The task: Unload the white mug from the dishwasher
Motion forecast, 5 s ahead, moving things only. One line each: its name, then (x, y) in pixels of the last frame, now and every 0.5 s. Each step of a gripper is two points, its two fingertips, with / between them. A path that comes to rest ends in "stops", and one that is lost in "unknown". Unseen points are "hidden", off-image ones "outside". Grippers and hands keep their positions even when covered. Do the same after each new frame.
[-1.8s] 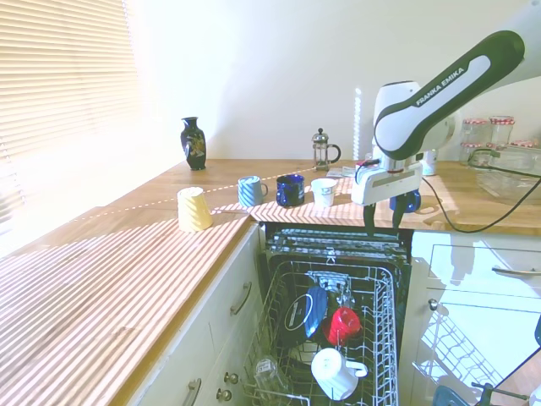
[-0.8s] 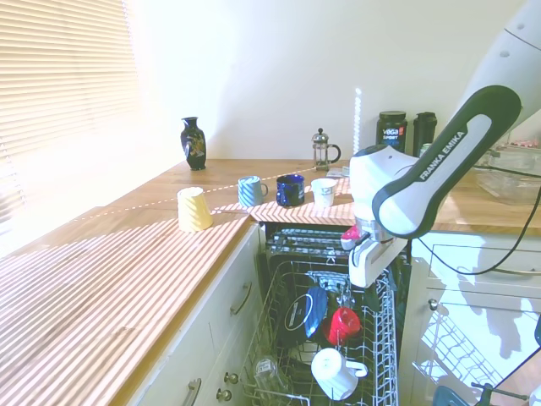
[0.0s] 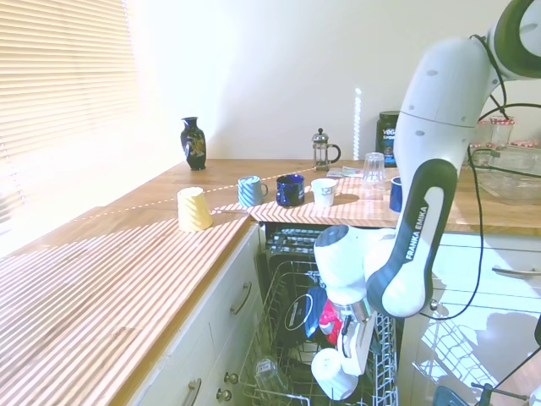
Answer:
white mug: (336, 374) (336, 374) (336, 374) (336, 374) (336, 374) (336, 374) (334, 373) (333, 372) (330, 369) (323, 361) (316, 338)
robot gripper: (365, 378)/(372, 355) (362, 379)/(367, 356) (358, 380)/(361, 357) (354, 381)/(356, 358) (354, 384)/(355, 360) (355, 388)/(356, 365) (352, 387)/(353, 366) (353, 382)/(354, 370) (351, 377)/(352, 369) (345, 368)/(347, 361) (338, 345)/(341, 338)

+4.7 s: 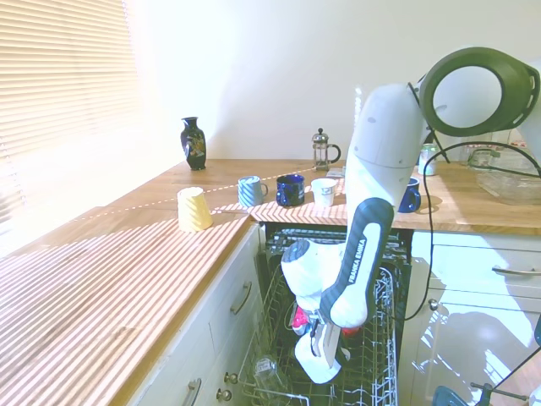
white mug: (320, 357) (314, 326) (308, 295) (289, 270) (258, 241) (236, 239) (217, 245) (200, 251) (191, 255) stops
robot gripper: (341, 364)/(344, 356) (335, 333)/(338, 325) (329, 301)/(333, 295) (310, 280)/(314, 274) (281, 254)/(287, 247) (259, 253)/(265, 246) (239, 259)/(245, 252) (221, 265)/(227, 258) (212, 273)/(218, 266) (206, 277)/(212, 269) (202, 276)/(212, 265)

